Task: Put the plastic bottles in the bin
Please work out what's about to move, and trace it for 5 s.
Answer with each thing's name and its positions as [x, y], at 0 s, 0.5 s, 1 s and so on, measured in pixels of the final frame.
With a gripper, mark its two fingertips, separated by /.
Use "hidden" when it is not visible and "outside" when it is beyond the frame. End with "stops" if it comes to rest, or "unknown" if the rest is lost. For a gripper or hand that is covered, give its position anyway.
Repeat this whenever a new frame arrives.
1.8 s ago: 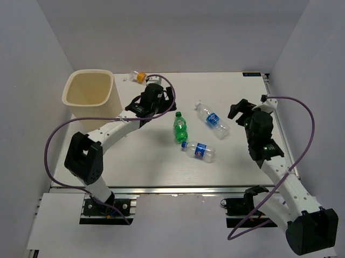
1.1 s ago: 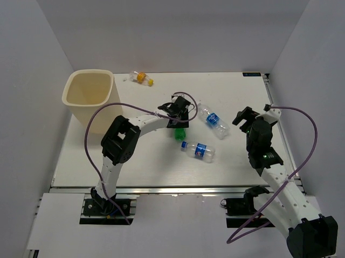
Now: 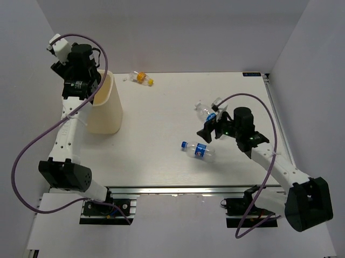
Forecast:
clear bottle with blue cap: [198, 150] [198, 150] [198, 149] [186, 129] [176, 115] [170, 107] [149, 84] [88, 76] hidden hidden hidden
clear bottle with white cap and blue label: [213, 120] [213, 120] [213, 120] hidden hidden [213, 120] [213, 120] [213, 120] [212, 119] [207, 113] [187, 97]
robot's left gripper: [69, 72]/[81, 60] [83, 69]/[100, 57] [135, 71]/[153, 68] [153, 87]/[169, 84] [166, 96]/[179, 93] [168, 95]/[177, 93] [144, 67]/[153, 64] [70, 65]/[79, 57] [68, 70]/[83, 58] [108, 55]/[125, 48] [163, 80]/[177, 77]
robot's right gripper: [197, 132]/[207, 121] [193, 153]/[202, 141] [195, 156]/[203, 147] [184, 135]/[190, 129] [170, 110]/[176, 106] [166, 109]/[176, 103] [180, 106]/[194, 98] [207, 120]/[221, 114] [210, 127]/[225, 122] [209, 123]/[217, 120] [188, 108]/[194, 104]

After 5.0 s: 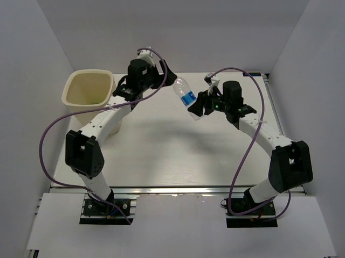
clear bottle with white cap and blue label: [187, 97] [184, 95] [151, 83] [92, 68] [97, 102] hidden hidden hidden hidden hidden hidden
robot's left gripper: [160, 79]/[175, 76] [175, 78]/[183, 77] [160, 63]/[168, 61] [53, 59]/[61, 50] [50, 71]/[64, 54] [119, 55]/[137, 46] [143, 82]/[157, 76] [139, 81]/[151, 72] [135, 84]/[146, 75] [140, 81]/[147, 74] [140, 82]/[147, 76]
robot's right gripper: [189, 108]/[195, 104] [183, 104]/[189, 100] [182, 106]/[191, 98] [186, 112]/[196, 104] [190, 117]/[200, 110] [201, 118]/[214, 112] [210, 116]/[224, 113] [211, 119]/[224, 116] [209, 123]/[222, 120] [208, 123]/[220, 121] [207, 122]/[219, 120]

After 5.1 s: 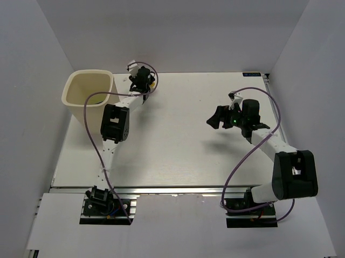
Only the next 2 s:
small bottle with orange label: [143, 80] [121, 47] [104, 78] hidden hidden
robot's left gripper: [142, 80]/[149, 75] [132, 46]/[143, 40] [87, 85]/[99, 72] [83, 80]/[97, 66] [86, 89]/[101, 76]
robot's right gripper: [207, 121]/[219, 119] [208, 120]/[219, 117] [207, 120]/[219, 117] [213, 115]/[227, 113] [219, 115]/[234, 115]

